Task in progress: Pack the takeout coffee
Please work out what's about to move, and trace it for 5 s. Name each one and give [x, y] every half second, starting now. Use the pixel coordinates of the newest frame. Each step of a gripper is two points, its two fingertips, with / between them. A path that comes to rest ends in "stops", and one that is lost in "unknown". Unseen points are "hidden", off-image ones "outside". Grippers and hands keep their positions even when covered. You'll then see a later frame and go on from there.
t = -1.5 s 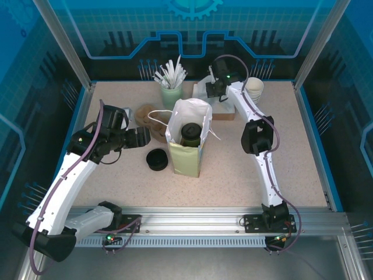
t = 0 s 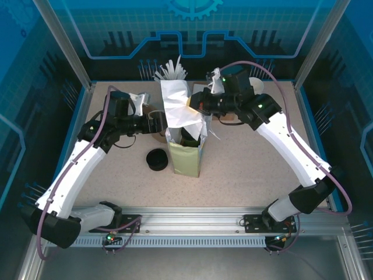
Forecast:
white paper napkin: [181, 108] [183, 114] [184, 120] [187, 125] [189, 128] [190, 131] stops
robot's left gripper: [155, 122]/[170, 120] [162, 121]/[173, 119] [164, 123]/[174, 121] [165, 124]/[173, 122] [164, 124]/[173, 122] [160, 120]/[170, 118] [129, 111]/[147, 111] [103, 138]/[125, 133] [102, 147]/[122, 140] [110, 136]/[129, 131] [118, 134]/[137, 131]
robot's right gripper: [189, 104]/[189, 104] [189, 114]/[189, 115] [192, 123]/[193, 123] [196, 128]/[197, 128] [192, 126]/[197, 126] [183, 109]/[195, 108] [224, 102]/[241, 100] [253, 136]/[275, 137] [249, 134]/[269, 135] [243, 132]/[263, 130] [243, 132]/[263, 130]

